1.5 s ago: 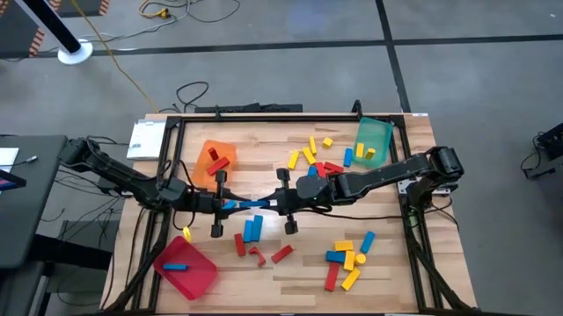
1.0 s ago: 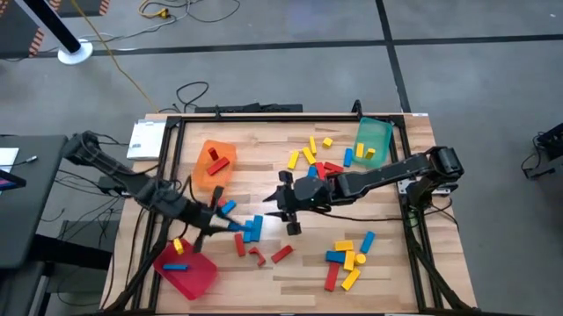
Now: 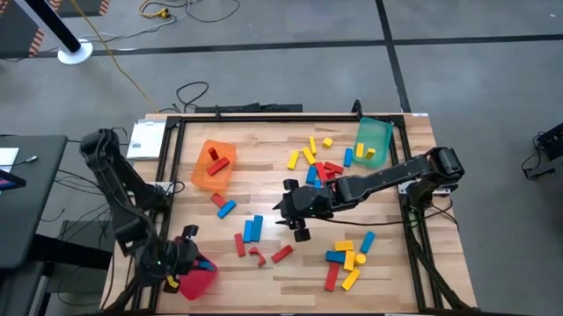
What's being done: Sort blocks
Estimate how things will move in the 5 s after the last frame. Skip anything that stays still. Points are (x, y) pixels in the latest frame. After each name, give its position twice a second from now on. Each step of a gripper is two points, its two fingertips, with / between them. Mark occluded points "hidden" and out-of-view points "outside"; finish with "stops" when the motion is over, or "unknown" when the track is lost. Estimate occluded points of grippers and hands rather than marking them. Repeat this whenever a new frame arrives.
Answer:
robot's left gripper: (207, 265)/(206, 269) (209, 266)/(208, 270) (212, 265)/(212, 269) (211, 264)/(210, 272) (213, 255)/(212, 268) (231, 224)/(231, 237) (243, 200)/(243, 213) (255, 208)/(254, 220) (260, 207)/(258, 219) stops
robot's right gripper: (277, 224)/(274, 211) (278, 226)/(276, 213) (279, 227)/(276, 214) (280, 229)/(277, 217) (281, 229)/(278, 217) (292, 229)/(289, 217) (312, 232)/(310, 220) (339, 246)/(337, 234) (335, 262)/(333, 249) (344, 248)/(343, 237) (340, 251)/(339, 240)

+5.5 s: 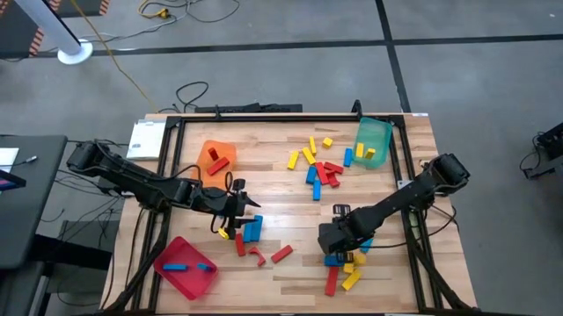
yellow block: hidden hidden hidden hidden hidden hidden (302, 226) (304, 202) (307, 163) hidden hidden
robot's right gripper: (335, 238)/(335, 227) (334, 238)/(334, 227) (338, 237)/(340, 225) (332, 240)/(333, 228) (330, 242)/(330, 230) (328, 237)/(328, 231) (308, 236)/(308, 228) (293, 225)/(292, 217) (307, 168)/(309, 161) (341, 129)/(346, 124) (364, 121)/(370, 117)

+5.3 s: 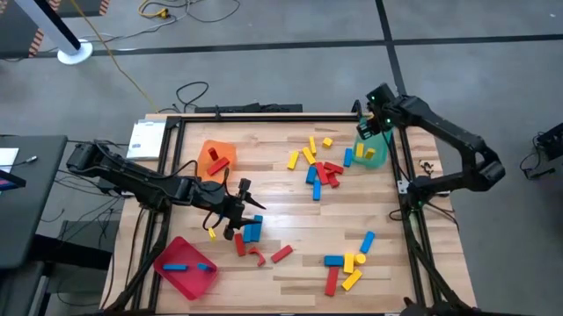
small red block: (213, 154) (213, 154) (213, 154) (213, 154) (213, 154) (213, 154) (213, 154) (213, 154) (213, 154) (209, 156) (203, 160)
robot's left gripper: (266, 210)/(262, 222) (266, 210)/(262, 222) (265, 210)/(261, 222) (265, 210)/(261, 222) (265, 210)/(261, 222) (265, 209)/(262, 221) (261, 208)/(258, 220) (253, 202)/(252, 213) (243, 202)/(244, 213) (233, 196)/(236, 206) (235, 198)/(236, 205)
robot's right gripper: (371, 128)/(378, 125) (368, 133)/(374, 130) (367, 137)/(373, 134) (365, 137)/(375, 133) (366, 133)/(375, 129) (362, 130)/(371, 124) (346, 158)/(352, 149) (333, 202)/(334, 190) (326, 228)/(326, 216) (323, 237)/(323, 225) (324, 242)/(323, 229)

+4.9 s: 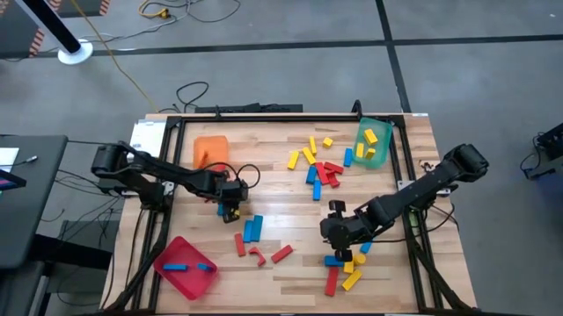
long red block: (239, 245) (239, 245) (239, 245) (239, 245) (239, 245) (239, 245) hidden hidden hidden hidden (227, 163)
blue block: (247, 231) (247, 231) (247, 231) (247, 231) (247, 231) (247, 231) (247, 231) (248, 230) (249, 224) (250, 219) (251, 218)
robot's left gripper: (234, 197)/(236, 206) (236, 198)/(237, 204) (234, 199)/(235, 206) (235, 202)/(236, 213) (247, 236)/(242, 247) (242, 241)/(234, 250) (245, 246)/(236, 253) (244, 251)/(236, 255) (243, 248)/(238, 251) (250, 208)/(248, 213) (233, 156)/(235, 161)

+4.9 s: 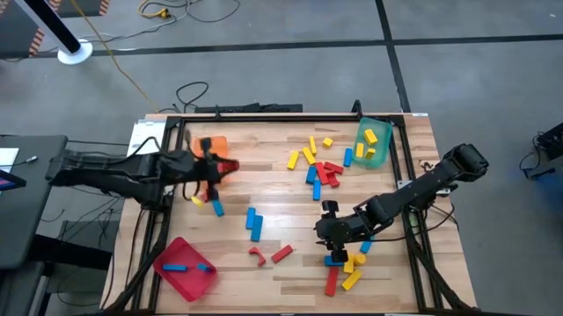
long red block: (229, 166) (219, 151) (218, 150) (224, 155) (225, 153) (226, 152) (230, 152) (238, 155) (244, 160) (245, 172) (245, 185)
robot's left gripper: (237, 162)/(237, 168) (221, 142)/(224, 146) (220, 144)/(223, 148) (223, 148)/(225, 153) (218, 140)/(220, 144) (225, 145)/(226, 149) (232, 144)/(234, 149) (239, 148)/(241, 153) (242, 152)/(244, 157) (240, 157)/(242, 164) (249, 170)/(249, 183)
robot's right gripper: (317, 243)/(315, 231) (317, 243)/(315, 231) (304, 240)/(302, 226) (275, 189)/(276, 176) (244, 171)/(247, 159) (230, 161)/(235, 149) (230, 160)/(236, 149) (237, 154)/(241, 147) (239, 158)/(241, 155) (239, 175)/(240, 172) (237, 190)/(237, 187)

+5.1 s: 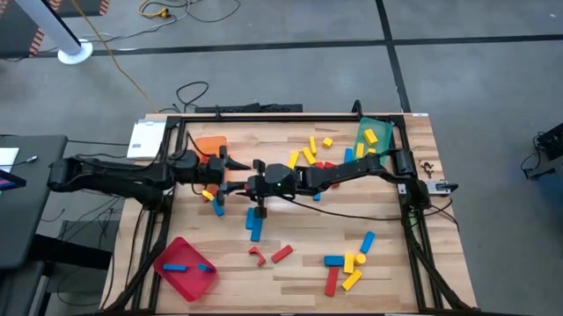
long red block: (245, 187) (243, 183) (241, 182) (241, 181) (243, 179) (242, 177) (235, 170) (216, 152) stops
robot's left gripper: (252, 171)/(251, 185) (245, 168)/(245, 182) (251, 174)/(251, 187) (253, 175)/(252, 185) (254, 177)/(254, 184) (253, 180)/(253, 184) (239, 168)/(240, 171) (219, 147)/(220, 149) (215, 145)/(217, 147) (220, 145)/(222, 147) (222, 145)/(224, 147)
robot's right gripper: (237, 191)/(237, 188) (239, 188)/(239, 185) (238, 184)/(238, 181) (238, 185)/(238, 182) (238, 185)/(238, 182) (239, 185)/(239, 182) (245, 184)/(246, 177) (246, 189)/(248, 177) (247, 195)/(248, 184) stops

